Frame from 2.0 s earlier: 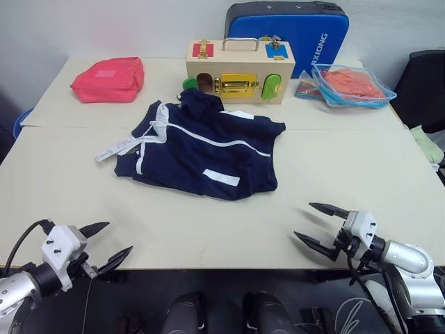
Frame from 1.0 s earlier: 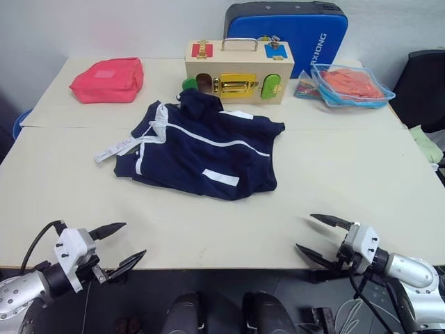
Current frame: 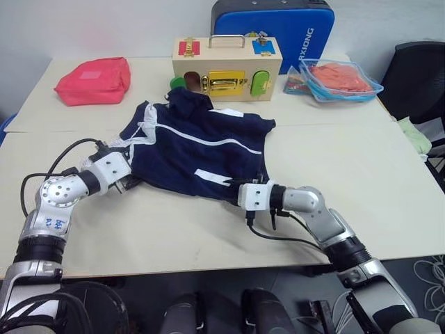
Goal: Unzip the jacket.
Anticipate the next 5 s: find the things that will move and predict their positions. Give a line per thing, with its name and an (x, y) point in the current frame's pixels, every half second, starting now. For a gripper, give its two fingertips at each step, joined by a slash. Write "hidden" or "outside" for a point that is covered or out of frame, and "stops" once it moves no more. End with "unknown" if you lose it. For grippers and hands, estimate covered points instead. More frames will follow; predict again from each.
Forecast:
navy jacket with white trim: (197, 148) (198, 148) (222, 174) (222, 194) (222, 201) (222, 203) stops
white paper hang tags: (106, 150) (104, 157) (125, 202) (120, 224) (118, 232) (118, 234) (120, 234) (122, 235) (132, 230) (118, 219) (125, 244)
left gripper: (133, 152)/(145, 175) (138, 157)/(140, 161) (170, 204)/(173, 208) (162, 236)/(167, 252) (158, 247)/(164, 270) (134, 249)/(143, 275) (77, 240)/(95, 266) (108, 225)/(124, 253) (133, 223)/(140, 250) (122, 226)/(123, 229) (109, 219)/(111, 222)
right gripper: (223, 182)/(221, 199) (229, 189)/(229, 193) (267, 219)/(267, 223) (290, 220)/(288, 240) (293, 224)/(296, 261) (289, 205)/(289, 245) (260, 190)/(262, 230) (266, 198)/(267, 238) (264, 202)/(261, 245) (262, 198)/(259, 240) (263, 194)/(259, 235)

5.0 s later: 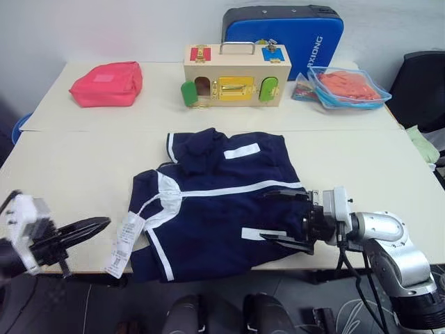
navy jacket with white trim: (225, 205) (214, 209) (216, 207) (215, 207) (214, 207) (213, 208) (214, 207) (212, 208) (210, 208) (207, 209) (207, 209)
white paper hang tags: (125, 244) (113, 255) (116, 248) (115, 250) (115, 251) (133, 237) (191, 195) (208, 204) (207, 204) (201, 207) (197, 211)
left gripper: (109, 219)/(111, 222) (156, 178)/(156, 182) (88, 237)/(99, 248) (108, 234)/(114, 239) (127, 231)/(127, 233) (140, 220)/(141, 222) (186, 182)/(189, 185) (163, 198)/(176, 212) (132, 192)/(145, 217) (137, 199)/(147, 223) (141, 200)/(150, 224)
right gripper: (263, 194)/(259, 235) (266, 194)/(259, 232) (249, 198)/(245, 243) (246, 199)/(245, 245) (247, 198)/(245, 243) (248, 196)/(246, 240) (246, 191)/(243, 231) (230, 182)/(223, 209) (210, 180)/(200, 198) (202, 185)/(194, 199) (192, 211)/(190, 216)

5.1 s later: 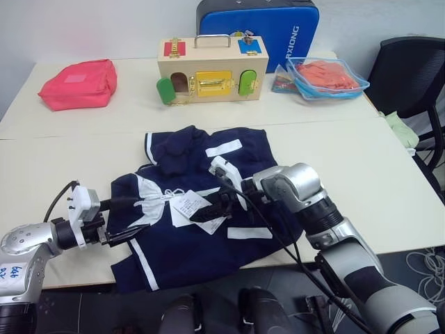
white paper hang tags: (196, 212) (190, 215) (184, 219) (189, 214) (194, 209) (200, 191) (236, 180) (278, 170) (320, 159) (344, 150) (321, 152)
left gripper: (142, 200)/(150, 225) (148, 193)/(156, 215) (154, 188)/(161, 205) (161, 185)/(167, 200) (167, 187)/(170, 200) (171, 184)/(175, 198) (167, 190)/(171, 203) (166, 193)/(170, 206) (166, 195)/(170, 208) (167, 198)/(170, 210) (143, 200)/(154, 223)
right gripper: (191, 216)/(189, 219) (184, 214)/(183, 216) (180, 210)/(179, 212) (184, 205)/(183, 207) (189, 200)/(188, 202) (197, 180)/(197, 182) (234, 169)/(234, 171) (278, 158)/(278, 160) (323, 147)/(323, 149) (350, 139)/(350, 141) (353, 164)/(339, 173)

